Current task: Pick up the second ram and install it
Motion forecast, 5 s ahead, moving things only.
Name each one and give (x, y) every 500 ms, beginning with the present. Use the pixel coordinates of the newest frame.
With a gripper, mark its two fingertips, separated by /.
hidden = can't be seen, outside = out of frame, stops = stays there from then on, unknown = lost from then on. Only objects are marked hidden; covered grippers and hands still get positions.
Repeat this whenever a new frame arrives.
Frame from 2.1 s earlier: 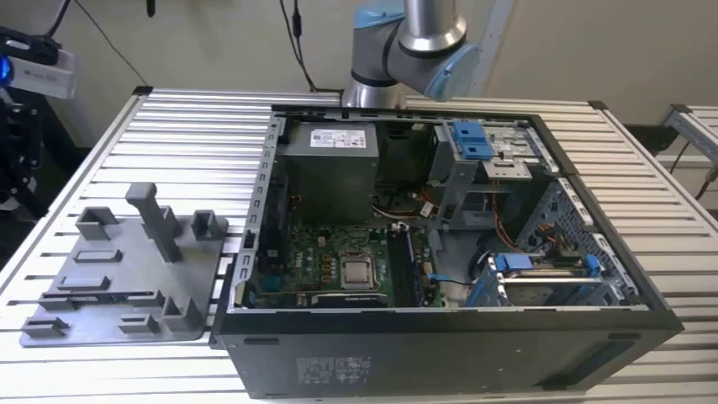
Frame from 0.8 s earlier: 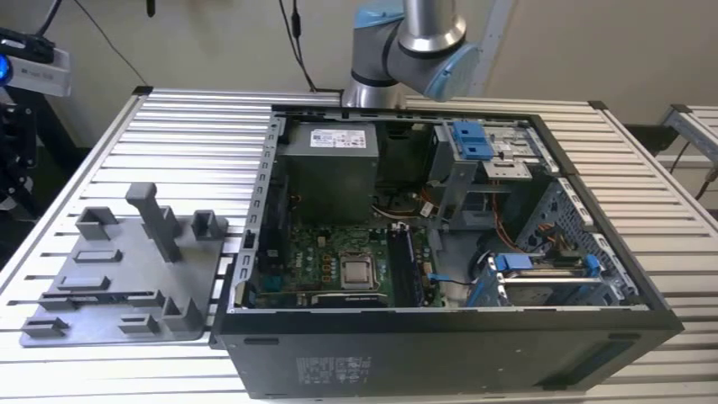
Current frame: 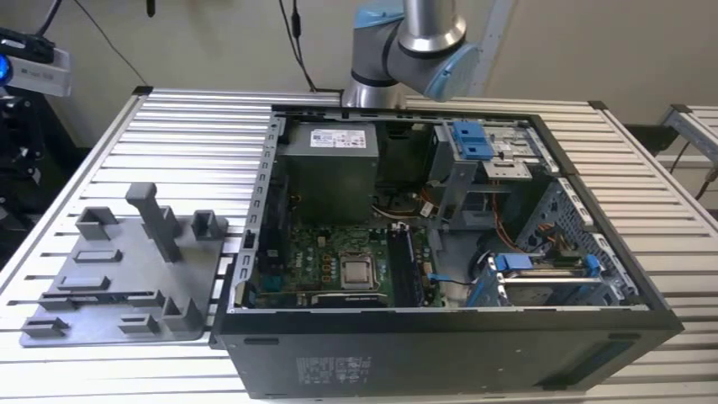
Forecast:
gripper: (38, 212)/(27, 226) (42, 206)/(22, 231) (43, 206)/(24, 231) (47, 207)/(29, 232) (51, 213)/(34, 237) (53, 217)/(37, 241) (57, 221)/(41, 246) (60, 227)/(46, 251) (64, 232)/(51, 256) (68, 237)/(55, 261) (71, 242)/(60, 266)

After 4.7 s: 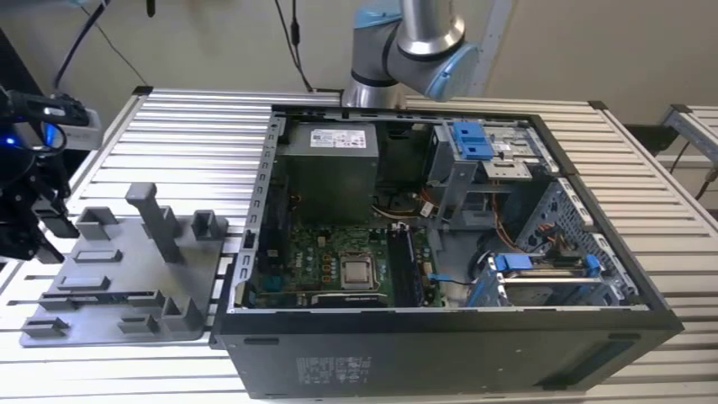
gripper: (69, 238)/(57, 263) (72, 244)/(61, 268) (75, 251)/(65, 275) (82, 257)/(72, 281) (86, 262)/(76, 285) (89, 265)/(80, 289) (91, 268)/(82, 292) (93, 271)/(85, 294) (96, 275)/(88, 298) (99, 278)/(91, 301) (100, 281)/(92, 304)

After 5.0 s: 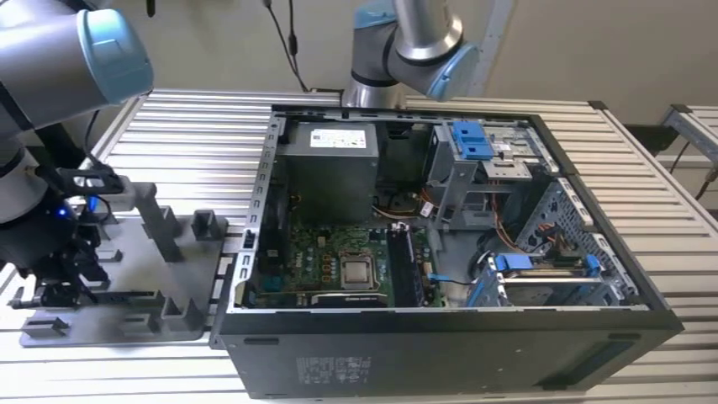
gripper: (100, 281)/(92, 304) (101, 284)/(93, 307) (102, 286)/(94, 309) (102, 286)/(95, 309) (102, 286)/(95, 309) (101, 293)/(98, 303) (100, 297)/(99, 299) (100, 297)/(99, 300) (100, 297)/(99, 300) (100, 297)/(99, 300) (94, 291)/(93, 294)

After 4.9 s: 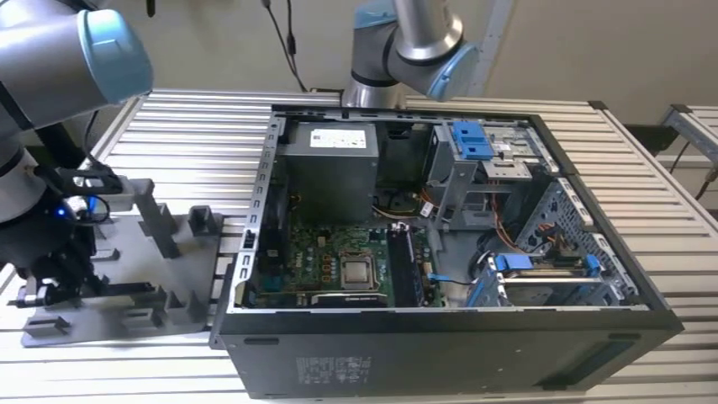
RAM stick: (96, 291) (89, 281) (81, 272) (71, 260) (60, 249) (49, 237) (39, 223) (26, 209) (11, 192) (4, 181) (1, 177)
gripper: (96, 292)/(94, 295) (87, 283)/(86, 286) (78, 273)/(77, 277) (69, 263)/(68, 266) (59, 252)/(57, 255) (48, 239)/(46, 242) (36, 226)/(34, 229) (23, 211)/(21, 214) (8, 195)/(6, 199) outside outside

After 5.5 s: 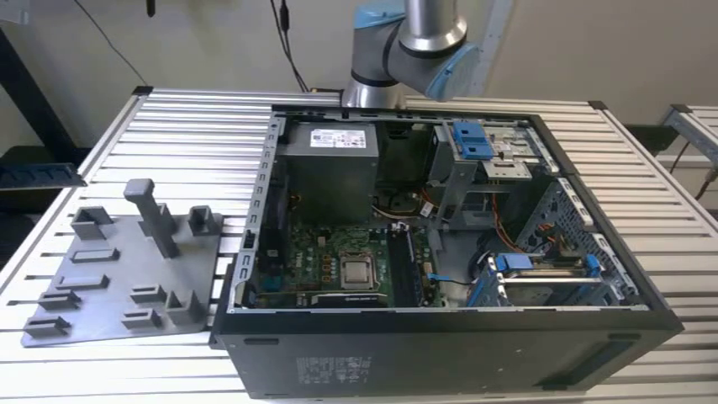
RAM stick: (1, 177) (2, 177) (3, 177) (2, 174) (0, 171) (7, 171) (17, 171) (29, 171) (40, 171) (52, 171) (66, 171)
gripper: outside outside outside outside outside outside (11, 171)/(9, 174) (24, 171)/(22, 174) (36, 171)/(34, 174) (46, 171)/(44, 174) (59, 171)/(56, 174)

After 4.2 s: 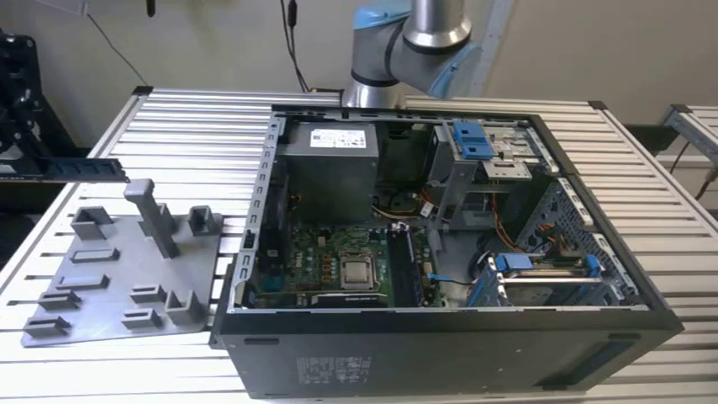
RAM stick: (44, 171) (58, 171) (72, 171) (86, 171) (106, 171) (128, 171) (149, 171) (169, 171) (196, 171) (224, 171) (249, 171)
gripper: (40, 171)/(38, 174) (51, 171)/(49, 174) (64, 170)/(62, 174) (78, 170)/(76, 174) (101, 170)/(99, 174) (122, 170)/(120, 173) (143, 170)/(142, 173) (168, 170)/(166, 173) (192, 170)/(192, 173) (216, 169)/(216, 173) (239, 169)/(239, 172)

